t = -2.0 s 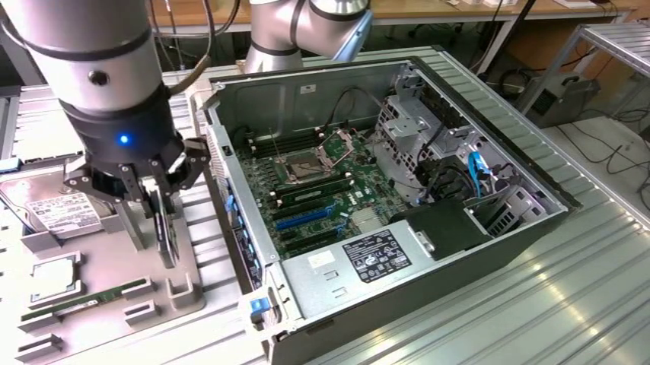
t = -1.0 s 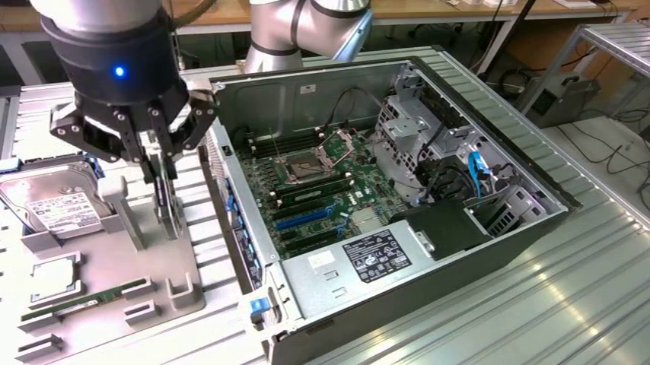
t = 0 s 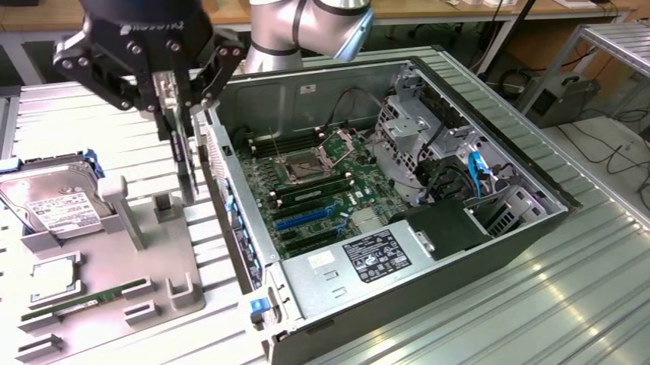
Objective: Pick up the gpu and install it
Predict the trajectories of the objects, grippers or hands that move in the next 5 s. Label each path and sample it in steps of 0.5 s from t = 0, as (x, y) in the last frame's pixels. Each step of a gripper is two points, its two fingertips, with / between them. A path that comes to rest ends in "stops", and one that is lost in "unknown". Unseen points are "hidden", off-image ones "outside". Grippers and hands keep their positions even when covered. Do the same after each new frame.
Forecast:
graphics card: (180, 145) (199, 131) (224, 121) (251, 114) (276, 112) (298, 111) (311, 111) (324, 111) (337, 111) stops
gripper: (186, 134)/(168, 137) (208, 113)/(190, 116) (235, 99)/(218, 102) (257, 95)/(241, 97) (279, 92)/(263, 94) (298, 92)/(284, 94) (317, 95)/(303, 97) (334, 97)/(321, 99) (349, 99)/(337, 100) stops

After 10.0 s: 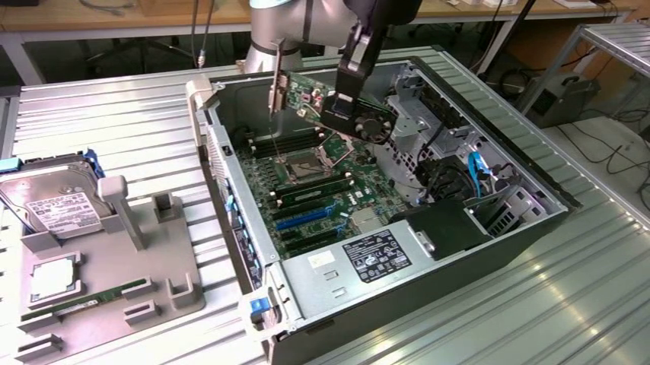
graphics card: (332, 107) (331, 107) (328, 108) (325, 108) (322, 109) (320, 110) (319, 112) (320, 117) (321, 125) (322, 133) (321, 141)
gripper: (347, 103)/(344, 111) (345, 102)/(343, 110) (343, 102)/(342, 110) (341, 102)/(341, 110) (338, 102)/(339, 111) (335, 102)/(338, 111) (334, 103)/(338, 112) (335, 105)/(340, 114) (337, 111)/(342, 120) (338, 120)/(343, 130) (335, 129)/(340, 139)

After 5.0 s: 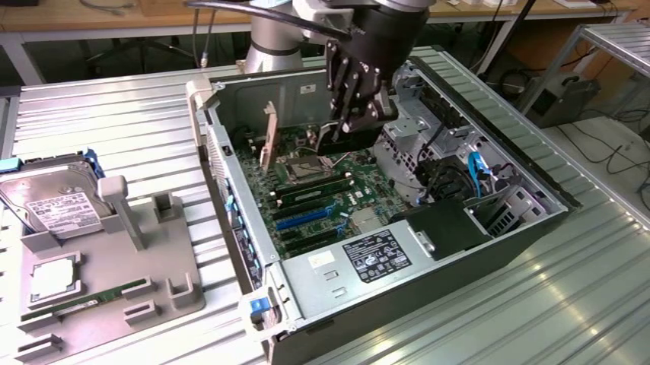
graphics card: (321, 141) (318, 148) (318, 152) (317, 158) (313, 165) (312, 170) (311, 176) (311, 182) (309, 188) (309, 192) (308, 196)
gripper: (335, 129)/(340, 139) (332, 136)/(337, 145) (333, 139)/(338, 149) (331, 145)/(336, 154) (326, 151)/(331, 161) (325, 159)/(330, 168) (325, 166)/(330, 175) (324, 172)/(329, 182) (323, 178)/(327, 187) (322, 182)/(326, 192) (319, 188)/(323, 197)

